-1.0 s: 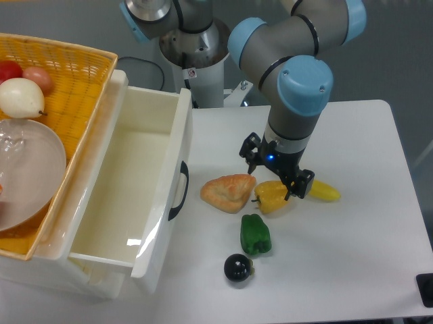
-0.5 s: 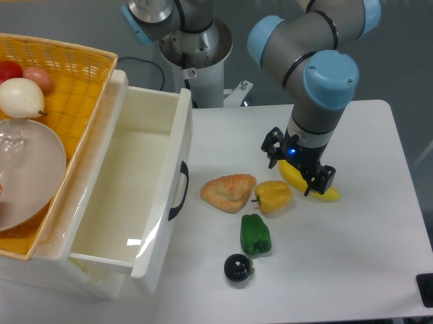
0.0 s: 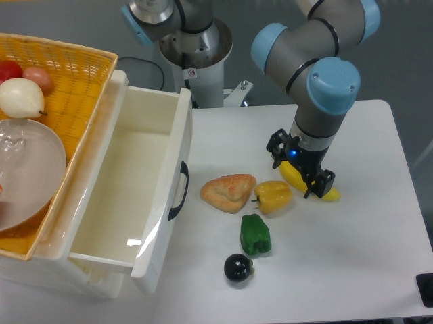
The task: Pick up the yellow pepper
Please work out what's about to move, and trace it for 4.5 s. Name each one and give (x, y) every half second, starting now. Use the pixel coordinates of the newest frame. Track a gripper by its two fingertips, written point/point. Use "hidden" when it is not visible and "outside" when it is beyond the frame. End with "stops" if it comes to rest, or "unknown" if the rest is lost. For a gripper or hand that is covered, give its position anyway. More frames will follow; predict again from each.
yellow pepper: (273, 196) (273, 196) (273, 196) (273, 196) (273, 196) (273, 196) (274, 196) (278, 192) (277, 186) (272, 180)
gripper: (308, 194)/(278, 168) (309, 203)/(286, 173) (302, 199)/(283, 168) (287, 201)/(270, 171) (284, 205)/(267, 176) (281, 206)/(266, 177) (278, 203)/(268, 185) (278, 196)/(277, 195) (282, 185)/(281, 183) (271, 179)/(269, 177)

